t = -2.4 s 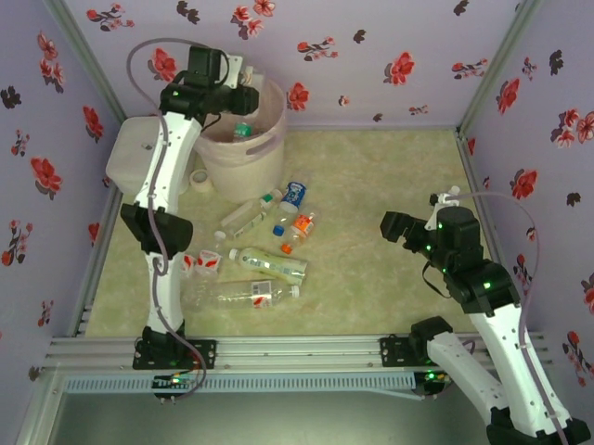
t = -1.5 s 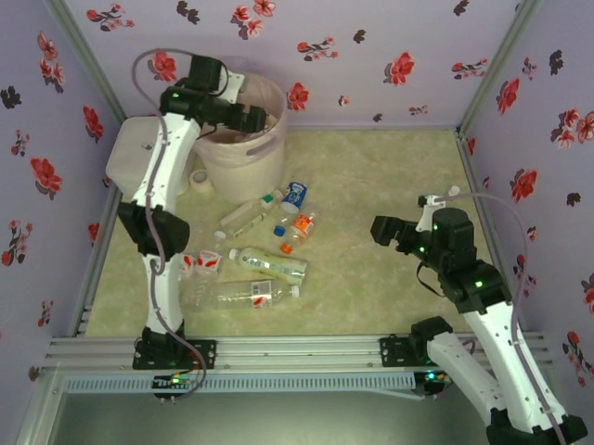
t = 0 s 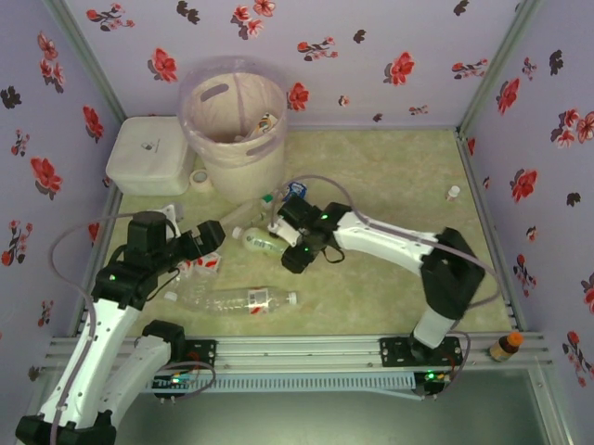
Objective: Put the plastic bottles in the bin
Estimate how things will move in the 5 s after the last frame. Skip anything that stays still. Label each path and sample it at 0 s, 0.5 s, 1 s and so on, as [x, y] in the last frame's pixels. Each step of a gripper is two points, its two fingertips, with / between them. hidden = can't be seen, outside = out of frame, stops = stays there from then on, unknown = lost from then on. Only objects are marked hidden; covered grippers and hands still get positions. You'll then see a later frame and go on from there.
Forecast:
bottle with yellow-green label: [270, 245] [274, 237] [278, 228] [274, 208] [259, 168] [244, 129] [238, 119] [238, 128] [239, 133] stops
robot's left gripper: [193, 241]/[220, 229] [232, 210]/[251, 201] [263, 203]/[275, 197] [265, 189]/[275, 186] [218, 75]/[234, 75] [226, 74]/[245, 76] [238, 96]/[254, 99] [239, 99]/[269, 104] [197, 101]/[234, 103] [177, 188]/[214, 186] [173, 202]/[209, 196]
robot's right gripper: [292, 263]/[302, 249] [304, 253]/[316, 242] [289, 250]/[300, 241] [281, 246]/[304, 228] [323, 220]/[355, 208] [347, 232]/[380, 225] [345, 240]/[378, 234] [329, 252]/[360, 241] [295, 298]/[305, 265] [284, 309]/[285, 276] [278, 309]/[279, 283]

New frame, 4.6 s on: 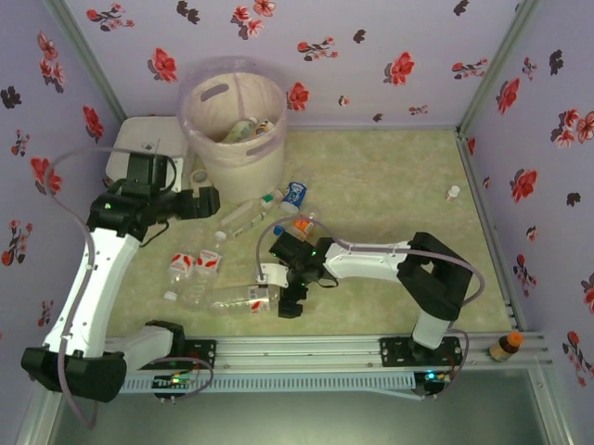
large clear bottle with red-white label: [247, 299] [246, 298] [264, 268] [282, 239] [301, 208] [316, 180] [311, 175] [305, 170] [280, 143] [255, 116] [239, 105]
robot's left gripper: [176, 202]/[213, 198] [174, 200]/[209, 193] [174, 192]/[208, 183] [173, 190]/[208, 181] [194, 181]/[218, 169] [289, 186]/[308, 185] [306, 182]/[322, 181] [307, 181]/[319, 181] [251, 114]/[267, 117] [225, 96]/[241, 99] [235, 120]/[247, 124]
robot's right gripper: [282, 310]/[282, 278] [278, 306]/[279, 283] [287, 299]/[289, 286] [301, 283]/[303, 273] [330, 242]/[338, 234] [327, 220]/[336, 216] [318, 219]/[326, 215] [316, 220]/[324, 217] [314, 230]/[343, 218] [320, 236]/[348, 226] [329, 241]/[356, 232]

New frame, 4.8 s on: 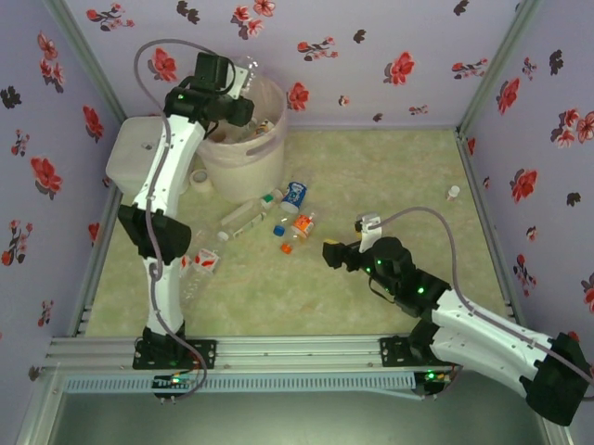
large clear bottle with red-white label: [239, 100] [237, 113] [235, 125] [234, 133] stops
bottle with orange label and cap: [301, 229] [301, 229] [301, 229] [301, 229] [301, 229] [305, 226] [312, 226] [308, 221] [299, 215] [290, 195] [230, 116]
robot's left gripper: [233, 106]/[246, 110] [229, 122]/[255, 131] [222, 110]/[255, 120] [225, 180]/[254, 188] [242, 232]/[268, 231] [248, 228]/[273, 227] [276, 224]/[298, 223] [294, 224]/[314, 226] [300, 225]/[311, 226] [284, 199]/[297, 202] [224, 124]/[242, 126]
robot's right gripper: [327, 240]/[354, 230] [329, 242]/[356, 233] [327, 240]/[356, 234] [307, 211]/[336, 220] [299, 209]/[323, 220] [309, 211]/[325, 218] [315, 201]/[329, 203] [305, 201]/[317, 203] [302, 200]/[316, 203] [336, 192]/[366, 198] [356, 214]/[387, 221]

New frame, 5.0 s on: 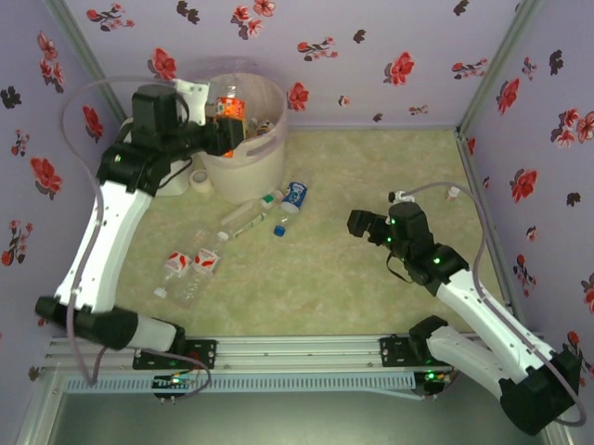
bottle with blue label and cap: [291, 201] [291, 201] [291, 201] [291, 201] [291, 201] [294, 199] [306, 198] [315, 203] [314, 215] [299, 213] [285, 210]
robot's left gripper: [224, 123]/[241, 126] [227, 116]/[243, 119] [228, 124]/[243, 127] [209, 119]/[241, 126] [184, 107]/[223, 116] [209, 195]/[240, 195] [215, 202]/[244, 199] [227, 195]/[254, 193] [252, 196]/[276, 190] [268, 206]/[289, 198] [277, 206]/[292, 199]
robot's right gripper: [356, 215]/[387, 222] [365, 225]/[396, 232] [353, 226]/[376, 234] [328, 225]/[353, 235] [299, 220]/[325, 230] [266, 210]/[294, 220] [280, 213]/[299, 220] [303, 223]/[311, 225] [308, 249]/[315, 247] [284, 244]/[290, 241] [280, 244]/[285, 241]

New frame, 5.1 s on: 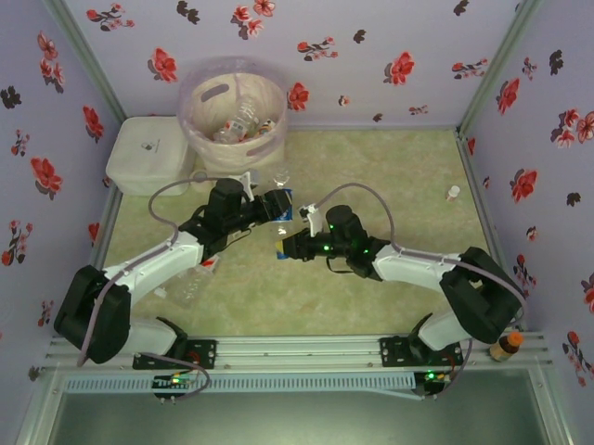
large clear bottle with red-white label: [234, 133] [234, 133] hidden [235, 123] [236, 117] [236, 115] hidden hidden hidden hidden hidden
bottle with orange label and cap: [240, 121] [240, 121] [241, 121] [241, 116] [242, 110] [242, 108] [246, 114] [251, 121] hidden hidden hidden
bottle with blue label and cap: [282, 210] [272, 198] [242, 146] [229, 99] [226, 81] [212, 57] [220, 74] [235, 104] [243, 109] stops
white bin with plastic liner: [236, 133] [236, 133] [236, 132] [237, 128] [237, 122] [238, 121] [235, 124] [231, 129] stops
robot's left gripper: [276, 205]/[290, 199] [271, 199]/[282, 196] [229, 131]/[241, 131] [216, 88]/[228, 87] [223, 74]/[234, 74] [194, 41]/[205, 40] [220, 92]/[230, 91] [231, 108]/[241, 109] [218, 112]/[248, 114] [192, 108]/[229, 117] [203, 207]/[237, 215]
robot's right gripper: [280, 243]/[284, 241] [274, 244]/[289, 235] [301, 233]/[322, 222] [321, 245]/[344, 234] [329, 248]/[353, 238] [329, 250]/[353, 241] [329, 250]/[353, 241] [324, 250]/[347, 241] [323, 248]/[347, 239] [329, 233]/[357, 229] [349, 213]/[378, 216]

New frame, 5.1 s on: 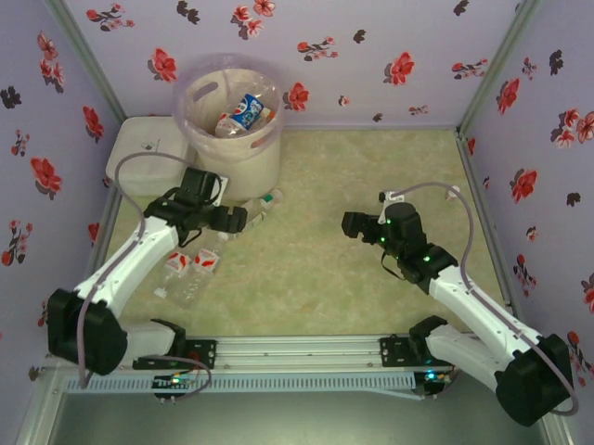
frosted bottle with green cap: [245, 212] [245, 212] [246, 213] [256, 210] [252, 161] [237, 122] [220, 106] [210, 109] stops
bottle with white-green label and white cap: [253, 217] [253, 217] [256, 216] [267, 213] [267, 164] [250, 122] [228, 101] [218, 103] stops
robot's left gripper: [206, 210]/[239, 216] [224, 214]/[254, 221] [234, 218]/[254, 224] [248, 221]/[262, 226] [249, 184]/[263, 188] [204, 86]/[219, 87] [204, 98]/[216, 99] [195, 105]/[225, 112] [170, 115]/[212, 125] [178, 242]/[215, 242] [186, 278]/[219, 270]
robot's right gripper: [349, 215]/[378, 218] [355, 217]/[384, 221] [354, 223]/[383, 226] [355, 223]/[383, 226] [356, 221]/[385, 224] [359, 220]/[388, 223] [362, 225]/[390, 228] [358, 227]/[387, 230] [354, 225]/[383, 228] [349, 219]/[378, 222] [348, 215]/[376, 218]

